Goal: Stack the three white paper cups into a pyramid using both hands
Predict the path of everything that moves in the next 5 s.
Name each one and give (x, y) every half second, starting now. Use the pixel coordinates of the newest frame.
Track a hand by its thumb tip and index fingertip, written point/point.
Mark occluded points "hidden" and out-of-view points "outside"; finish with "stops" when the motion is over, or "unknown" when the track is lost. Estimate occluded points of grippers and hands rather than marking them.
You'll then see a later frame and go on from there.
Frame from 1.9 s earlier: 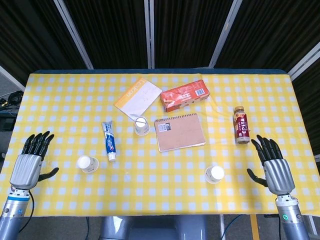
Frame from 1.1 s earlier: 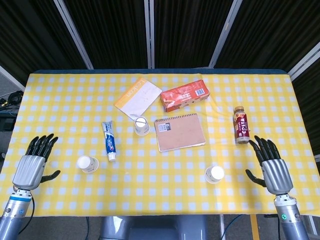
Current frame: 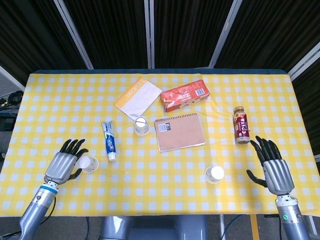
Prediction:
white paper cup: (89, 164) (91, 163) (94, 154) (107, 134) (121, 125) (130, 126) stops
left robot hand: (81, 170)/(88, 151) (86, 169)/(92, 154) (89, 160)/(95, 145) (102, 140)/(109, 125) (116, 129)/(123, 115) (127, 129)/(134, 116) (129, 131)/(137, 114) (117, 137)/(125, 110) (79, 155)/(81, 124) (62, 161)/(60, 130) (64, 163)/(62, 131)
right robot hand: (247, 170)/(250, 140) (247, 170)/(251, 140) (247, 170)/(250, 140) (250, 167)/(255, 137) (257, 164)/(263, 134) (259, 163)/(266, 133) (259, 163)/(267, 133) (255, 166)/(263, 135) (248, 171)/(253, 140) (221, 181)/(214, 152) (214, 183)/(206, 160)

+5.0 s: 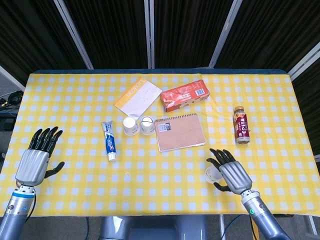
white paper cup: (214, 175) (214, 173) (211, 172) (201, 151) (167, 132) (144, 120) (138, 119) (137, 119) (139, 119) stops
left robot hand: (64, 163)/(62, 131) (64, 162)/(62, 130) (64, 162)/(62, 130) (63, 160)/(62, 128) (62, 158)/(59, 125) (61, 156)/(57, 123) (61, 155)/(58, 123) (62, 156)/(60, 124) (62, 157)/(60, 124) (60, 156)/(58, 124) (58, 159)/(55, 126)
right robot hand: (214, 183)/(206, 160) (218, 179)/(212, 161) (215, 179)/(210, 163) (205, 158)/(201, 142) (171, 139)/(166, 123) (148, 126)/(143, 110) (141, 124)/(136, 109) (140, 124)/(134, 110) (139, 125)/(132, 104) (148, 126)/(139, 100) (180, 134)/(174, 106)

